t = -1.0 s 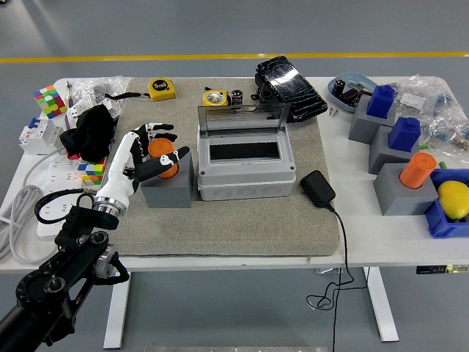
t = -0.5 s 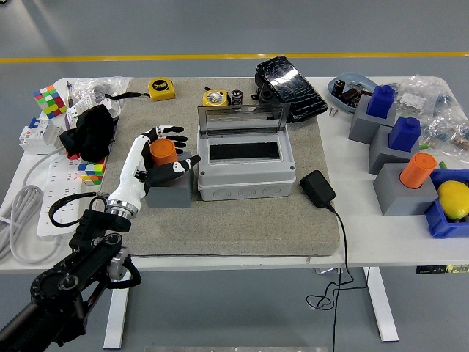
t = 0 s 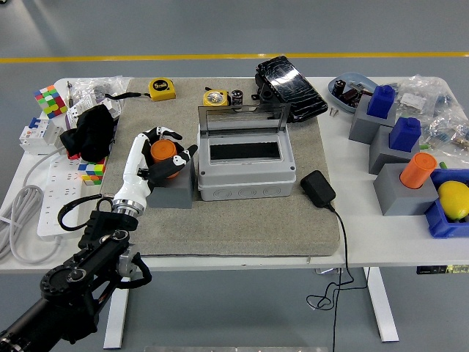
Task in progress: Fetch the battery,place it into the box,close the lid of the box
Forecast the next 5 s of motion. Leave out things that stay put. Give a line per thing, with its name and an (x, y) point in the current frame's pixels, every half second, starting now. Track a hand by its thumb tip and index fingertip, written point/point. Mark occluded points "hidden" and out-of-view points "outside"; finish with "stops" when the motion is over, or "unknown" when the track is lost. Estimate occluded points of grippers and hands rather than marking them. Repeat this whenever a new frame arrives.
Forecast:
orange cylindrical battery: (166, 158) (170, 152) (209, 140) (241, 148) (236, 146) (232, 146) hidden hidden hidden hidden hidden
tinted transparent box lid: (243, 119) (243, 119) (243, 119) (243, 119) (243, 119) (243, 119) (243, 119) (243, 119) (243, 120) (244, 125) (245, 142)
white and black robot hand: (196, 147)/(182, 138) (196, 132)/(184, 138) (240, 139)/(229, 135) (270, 164)/(264, 143) (264, 163)/(263, 138) (262, 161)/(265, 133) (275, 159)/(280, 115) (271, 135)/(271, 86) (266, 134)/(261, 88) (277, 157)/(274, 111) (280, 187)/(278, 141)
human hand on the left: outside outside outside outside outside outside outside (26, 54)/(29, 61) (44, 35)/(45, 40) (79, 30)/(78, 35) (89, 23)/(89, 28)
human hand on the right: outside outside outside outside outside outside outside (186, 29)/(201, 39) (204, 83)/(220, 86) (213, 108)/(227, 112) (212, 113)/(228, 123)

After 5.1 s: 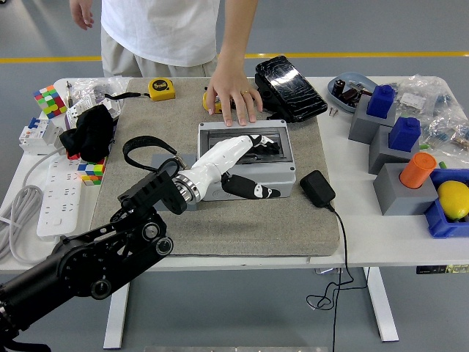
white and black robot hand: (280, 194)/(278, 147) (247, 137)/(241, 99) (176, 95)/(165, 79) (148, 104)/(137, 92) (149, 109)/(138, 98) (146, 106)/(137, 94) (137, 102)/(123, 90) (131, 102)/(117, 90) (126, 103)/(112, 91) (125, 105)/(112, 94) (125, 108)/(112, 97)
human hand on the left: (90, 22)/(90, 26) (80, 6)/(81, 11) outside outside outside outside outside outside outside outside outside
human hand on the right: (211, 113)/(229, 124) (202, 98)/(219, 104) outside outside outside outside outside outside outside outside outside

